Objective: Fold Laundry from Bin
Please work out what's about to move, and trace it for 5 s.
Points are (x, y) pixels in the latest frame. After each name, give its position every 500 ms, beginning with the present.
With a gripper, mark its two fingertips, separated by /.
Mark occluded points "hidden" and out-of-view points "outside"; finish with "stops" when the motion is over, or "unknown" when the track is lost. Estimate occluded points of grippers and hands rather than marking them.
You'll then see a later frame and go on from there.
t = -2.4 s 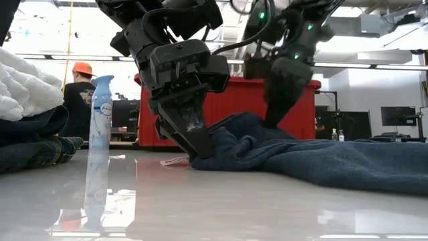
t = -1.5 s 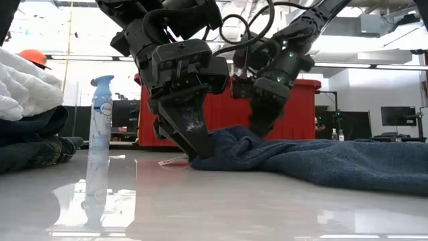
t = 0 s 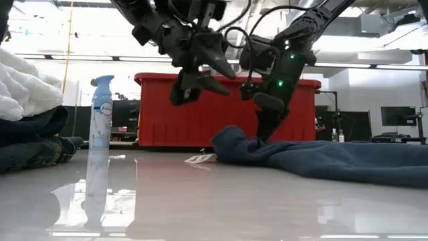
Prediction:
dark blue towel: (328, 159) (322, 159) (321, 159) (321, 159) (321, 159) (321, 159) (321, 159) (321, 159) (320, 158) (314, 152) (308, 147)
robot's left gripper: (232, 87)/(238, 73) (229, 80)/(228, 72) (223, 82)/(216, 84) (230, 95)/(219, 103) (231, 99)/(220, 108) (227, 118)/(216, 126) (225, 111)/(218, 113) (226, 120)/(222, 121) (230, 127)/(228, 128) (248, 100)/(248, 100) (248, 97)/(248, 97)
robot's right gripper: (257, 147)/(258, 147) (264, 102)/(266, 108) (297, 54)/(298, 64) (299, 51)/(300, 61) (301, 47)/(301, 59) (301, 47)/(301, 58) (300, 47)/(301, 58) (299, 47)/(300, 58) (298, 46)/(300, 57) (303, 48)/(306, 60) (309, 38)/(313, 52)

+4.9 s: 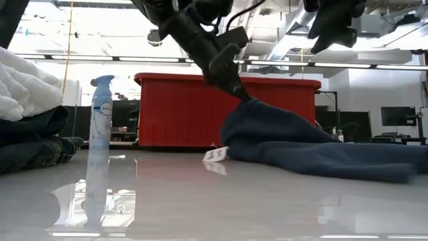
dark blue towel: (309, 147) (306, 143) (305, 142) (305, 142) (305, 142) (306, 144) (311, 146) (318, 147) (320, 147) (319, 146) (317, 143)
robot's left gripper: (250, 96)/(250, 96) (252, 89)/(252, 89) (252, 89)/(252, 89) (251, 90)/(251, 90) (255, 87)/(255, 87) (248, 88)/(248, 88) (231, 102)/(231, 102) (241, 115)/(241, 115) (249, 114)/(249, 112) (259, 133)/(260, 132) (289, 152)/(289, 152)
robot's right gripper: (308, 39)/(312, 53) (317, 50)/(319, 61) (273, 98)/(286, 104) (264, 103)/(278, 107) (265, 105)/(273, 108) (275, 111)/(275, 111) (279, 114)/(279, 114) (299, 122)/(300, 122) (298, 122)/(299, 122) (289, 120)/(289, 120) (289, 120)/(289, 120)

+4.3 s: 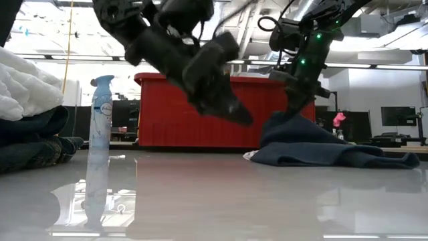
dark blue towel: (320, 147) (318, 144) (316, 141) (313, 140) (310, 139) (307, 138) (304, 137) (302, 136) (300, 137) (301, 140) (305, 145)
robot's left gripper: (252, 113)/(254, 110) (279, 145)/(279, 145) (291, 142)/(291, 142) (327, 95)/(327, 95) (339, 119)/(339, 119) (349, 110)/(349, 110) (341, 123)/(341, 123) (321, 142)/(321, 142) (286, 188)/(286, 188) (277, 195)/(277, 195) (280, 192)/(280, 192)
robot's right gripper: (288, 120)/(289, 120) (289, 120)/(289, 120) (285, 114)/(286, 114) (290, 110)/(290, 110) (297, 112)/(297, 112) (286, 102)/(286, 102) (277, 90)/(278, 91) (271, 88)/(272, 88) (278, 91)/(278, 91) (318, 108)/(319, 108) (364, 127)/(364, 127)

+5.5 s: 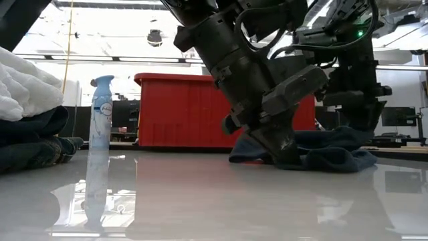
dark blue towel: (309, 150) (308, 150) (308, 150) (308, 150) (308, 150) (310, 144) (310, 140) (307, 143) (305, 146) (303, 147) (294, 149)
robot's left gripper: (280, 192)/(280, 192) (276, 178)/(276, 178) (277, 175)/(277, 175) (279, 173)/(279, 173) (277, 174)/(277, 174) (278, 173)/(278, 173) (282, 171)/(282, 171) (285, 170)/(285, 170) (279, 156)/(279, 156) (273, 146)/(273, 146) (240, 152)/(240, 152)
robot's right gripper: (365, 140)/(370, 137) (369, 130)/(378, 124) (339, 91)/(332, 95) (332, 131)/(320, 128) (337, 164)/(329, 159) (331, 135)/(330, 135) (332, 83)/(331, 84) (364, 119)/(361, 121) (362, 94)/(348, 108) (336, 101)/(334, 103) (346, 147)/(347, 146)

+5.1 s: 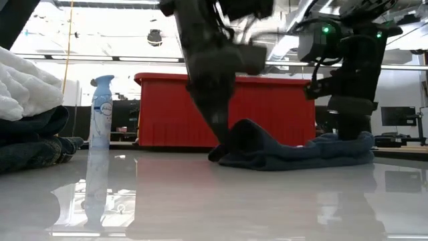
robot's left gripper: (233, 143)/(233, 143) (243, 59)/(243, 59) (212, 115)/(217, 108) (222, 142)/(233, 131) (229, 149)/(233, 143) (234, 98)/(234, 98) (223, 85)/(224, 81) (199, 99)/(204, 75) (224, 86)/(229, 65) stops
robot's right gripper: (345, 151)/(346, 150) (336, 152)/(337, 151) (336, 151)/(336, 151) (334, 152)/(334, 152) (329, 151)/(329, 151) (329, 152)/(329, 151) (328, 152)/(329, 151) (328, 151)/(329, 150) (333, 121)/(336, 121) (328, 135)/(337, 139) (349, 170)/(353, 169)

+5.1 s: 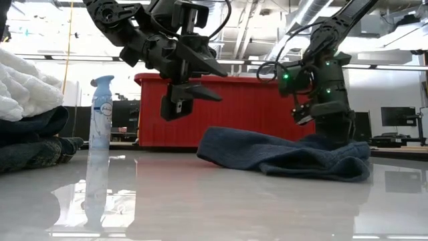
dark blue towel: (288, 155) (294, 147) (317, 128) (315, 117) (306, 109) (336, 123) (366, 140) (374, 149) (371, 154) stops
robot's left gripper: (224, 88)/(229, 68) (226, 94)/(232, 75) (227, 94)/(233, 75) (227, 94)/(233, 75) (227, 93)/(233, 73) (226, 93)/(231, 74) (227, 108)/(235, 96) (242, 81)/(245, 63) (251, 62)/(252, 44) (284, 91)/(287, 79) (310, 126)/(316, 120)
robot's right gripper: (350, 174)/(353, 172) (336, 150)/(337, 149) (351, 101)/(351, 101) (345, 62)/(346, 61) (334, 58)/(335, 57) (350, 89)/(349, 87) (418, 125)/(402, 115) outside outside outside outside

